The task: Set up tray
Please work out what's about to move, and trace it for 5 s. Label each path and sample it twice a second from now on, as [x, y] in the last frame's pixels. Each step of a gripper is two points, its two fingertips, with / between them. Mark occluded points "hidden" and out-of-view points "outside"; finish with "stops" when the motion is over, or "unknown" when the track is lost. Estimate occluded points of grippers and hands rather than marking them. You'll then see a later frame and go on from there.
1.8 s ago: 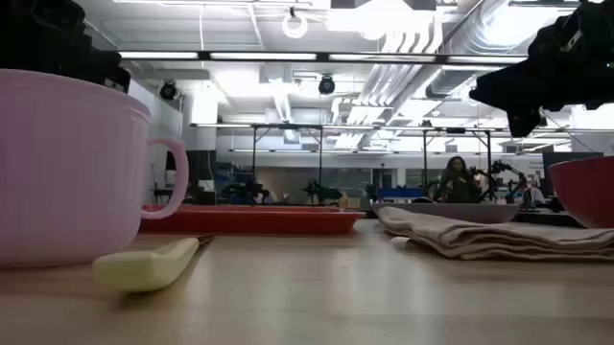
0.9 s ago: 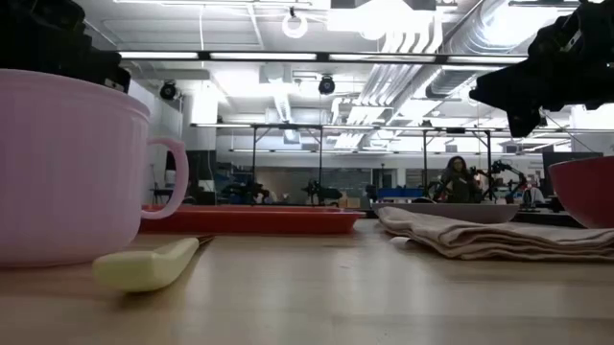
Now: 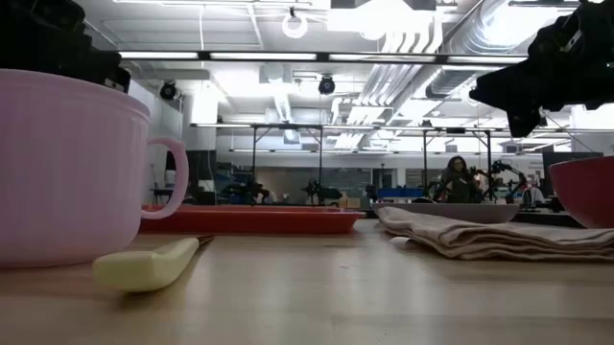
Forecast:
robot's left gripper: [118, 54]/[85, 34] [119, 54]/[85, 35] [119, 54]/[86, 35] [119, 54]/[86, 35] [127, 52]/[99, 26] [138, 19]/outside [149, 11]/outside outside outside [125, 26]/outside [150, 37]/[157, 3]

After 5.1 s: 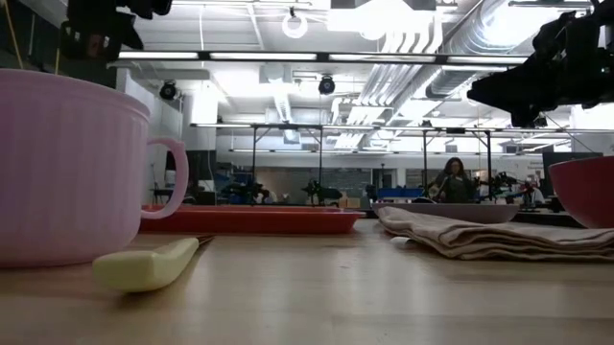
pink mug: [67, 168] [67, 168] [67, 168] [67, 168] [67, 168] [68, 168] [69, 168] [69, 168] [73, 160] [72, 153] [71, 105]
robot's left gripper: [139, 41]/[148, 6] [83, 59]/[102, 25] [71, 97]/[95, 74] [72, 117]/[98, 96] [83, 116]/[106, 93] [69, 139]/[91, 119] [69, 134]/[91, 111] [58, 142]/[79, 123] [65, 136]/[69, 132] [62, 136]/[63, 135] [58, 73]/[58, 73]
robot's right gripper: [472, 89]/[469, 95] [470, 93]/[468, 98] [468, 96]/[468, 100] [468, 97]/[467, 101] stops

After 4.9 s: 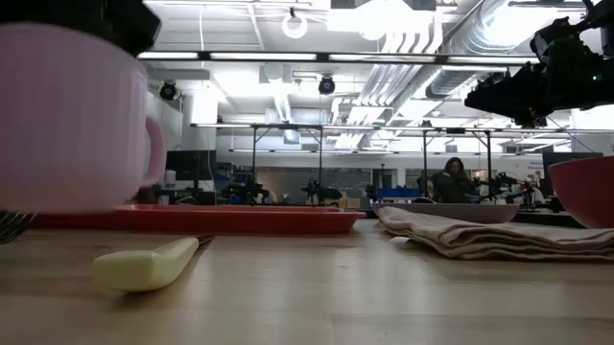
pink mug: [69, 119] [78, 51] [132, 81] [169, 98] [172, 105] [172, 120] [177, 143] [177, 163] [174, 175] [165, 180] [155, 184]
robot's left gripper: [52, 95]/[53, 95] [64, 24]/[64, 23] [121, 60]/[121, 60] [152, 78]/[152, 78] [147, 89]/[147, 89] [152, 105]/[152, 105] [166, 131]/[167, 131] [151, 158]/[151, 158] [155, 163]/[155, 163] [150, 164]/[150, 164] [143, 164]/[143, 164]

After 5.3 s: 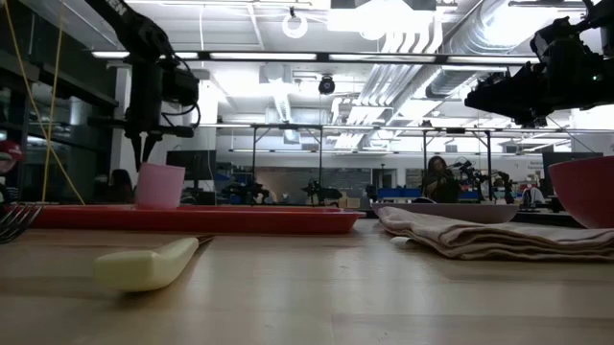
robot's left gripper: [142, 172]/[143, 172] [142, 181]/[142, 181] [140, 181]/[144, 181] [143, 180]/[149, 180] [144, 179]/[150, 179] [145, 168]/[151, 168] [145, 152]/[151, 152] [146, 130]/[152, 129] [169, 109]/[174, 106] [205, 85]/[210, 81] [229, 56]/[233, 51]

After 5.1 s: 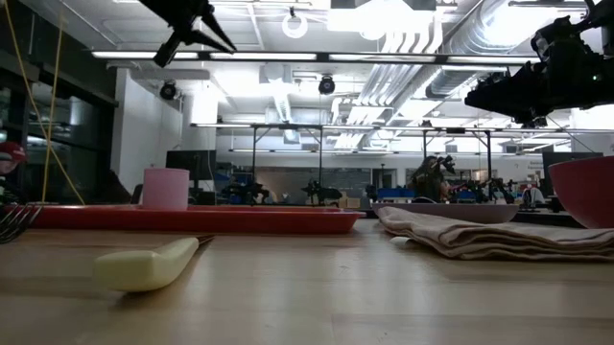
robot's left gripper: [234, 51]/[237, 45] [259, 42]/[263, 36] [268, 44]/[271, 38] [288, 33]/[291, 26] [327, 30]/[331, 23] [331, 49]/[336, 43] [306, 76]/[312, 72] [318, 93]/[323, 89] [320, 117]/[325, 113] [324, 123]/[328, 117] [322, 125]/[326, 119]
robot's right gripper: [467, 98]/[466, 101] [466, 98]/[467, 102] [466, 90]/[467, 95] [466, 93]/[467, 97] [467, 96]/[469, 100] [472, 94]/[476, 99] [482, 81]/[487, 84] [478, 89]/[484, 90] [488, 122]/[496, 125] [510, 151]/[519, 153] [513, 171]/[526, 173]

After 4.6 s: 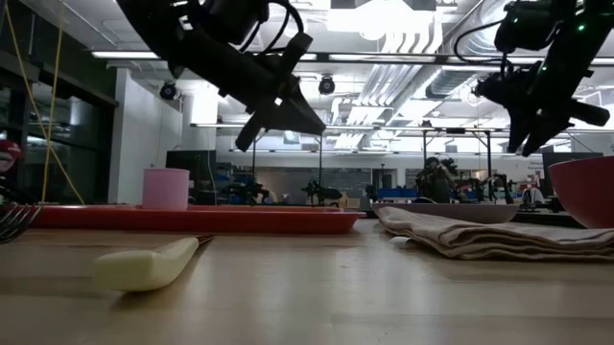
lavender plate: [446, 214] [446, 214] [446, 214] [446, 214] [447, 213] [452, 208] [446, 214] [444, 209] [441, 204] [436, 196] [429, 174]
robot's left gripper: [324, 123]/[328, 117] [323, 121]/[326, 115] [326, 116]/[329, 109] [328, 110]/[331, 104] [328, 111]/[331, 104] [326, 117]/[329, 110] [325, 119]/[328, 113] [326, 116]/[329, 110] [325, 117]/[328, 110] [321, 121]/[324, 113] [316, 132]/[325, 107]
robot's right gripper: [511, 155]/[521, 157] [508, 173]/[523, 175] [501, 193]/[521, 194] [500, 207]/[519, 208] [502, 224]/[518, 224] [502, 225]/[511, 225] [503, 224]/[504, 224] [493, 215]/[493, 215] [495, 200]/[496, 200] [488, 188]/[488, 188] [481, 171]/[481, 171]

